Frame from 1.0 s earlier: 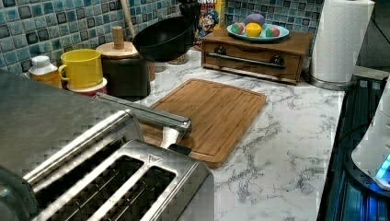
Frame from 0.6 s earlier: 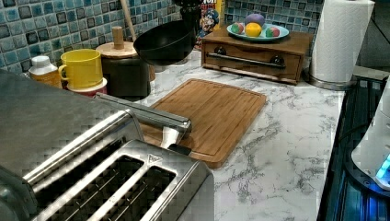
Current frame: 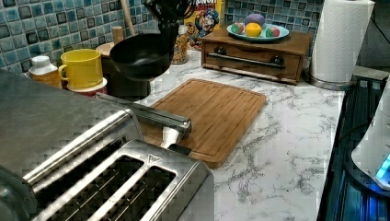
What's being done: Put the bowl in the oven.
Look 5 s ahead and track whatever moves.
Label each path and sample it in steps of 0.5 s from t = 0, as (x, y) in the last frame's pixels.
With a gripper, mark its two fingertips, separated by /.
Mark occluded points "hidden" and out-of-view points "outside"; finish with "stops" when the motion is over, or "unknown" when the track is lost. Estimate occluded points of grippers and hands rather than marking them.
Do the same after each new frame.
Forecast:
black bowl: (141, 57) (128, 87) (123, 105) (113, 111) (96, 114) hidden hidden hidden hidden hidden hidden
gripper: (168, 51)/(172, 52) (155, 81)/(159, 82) (147, 102)/(151, 103) (133, 109)/(138, 110) (114, 112)/(118, 114) (99, 121)/(105, 122) (90, 128)/(96, 129) (86, 136)/(103, 141) (77, 134)/(106, 142) (69, 107)/(93, 114) (65, 87)/(89, 93)

